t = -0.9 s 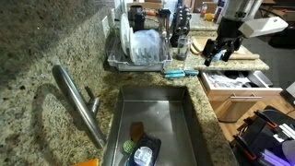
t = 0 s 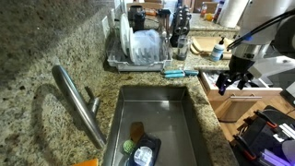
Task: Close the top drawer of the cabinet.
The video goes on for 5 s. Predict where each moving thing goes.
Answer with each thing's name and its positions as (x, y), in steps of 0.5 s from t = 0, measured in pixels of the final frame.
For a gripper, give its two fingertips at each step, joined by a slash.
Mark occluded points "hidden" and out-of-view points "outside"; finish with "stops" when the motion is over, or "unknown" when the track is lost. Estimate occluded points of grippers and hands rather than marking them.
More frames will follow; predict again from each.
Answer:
wooden drawer with metal handle: (240, 85) (240, 85) (240, 85) (240, 85) (240, 85) (240, 85) (240, 85) (239, 84) (237, 83) (233, 79) (230, 76)
gripper: (238, 88)/(221, 93) (253, 86)/(234, 87) (254, 83)/(234, 83) (262, 86)/(241, 84) (259, 89)/(239, 87) (247, 91)/(229, 88) (249, 94)/(231, 91) (252, 98)/(234, 95) (253, 96)/(237, 91) (249, 88)/(236, 82) (247, 75)/(234, 70)

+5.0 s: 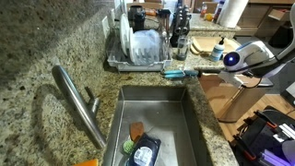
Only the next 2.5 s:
gripper: (247, 75)/(234, 70) (240, 84)/(227, 78) (239, 84)/(226, 79) (237, 82)/(225, 77) (237, 82)/(225, 76) (234, 80)/(221, 76)

